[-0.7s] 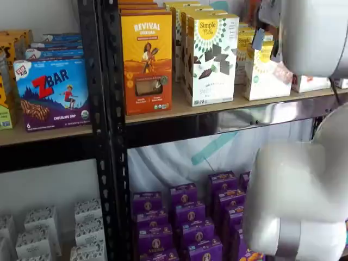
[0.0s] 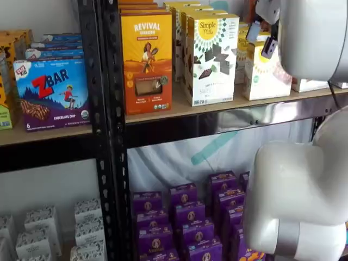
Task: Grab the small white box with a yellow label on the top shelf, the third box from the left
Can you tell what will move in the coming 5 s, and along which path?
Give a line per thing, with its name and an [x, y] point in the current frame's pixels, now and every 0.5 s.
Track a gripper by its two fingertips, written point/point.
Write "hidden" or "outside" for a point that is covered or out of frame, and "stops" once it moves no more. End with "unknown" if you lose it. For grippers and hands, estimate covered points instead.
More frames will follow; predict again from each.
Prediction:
small white box with yellow label: [268, 71] [268, 71] [268, 71] [268, 71] [268, 71] [269, 71] [270, 71] [271, 71] [272, 72] [275, 72] [279, 73]
robot gripper: [266, 57]/[251, 42] [269, 59]/[253, 44] [271, 62]/[255, 45] [272, 63]/[257, 46] [274, 63]/[259, 47] [273, 64]/[260, 48] [271, 65]/[261, 51] [269, 64]/[262, 55] [269, 64]/[264, 57] [271, 64]/[266, 57] [276, 64]/[270, 57]

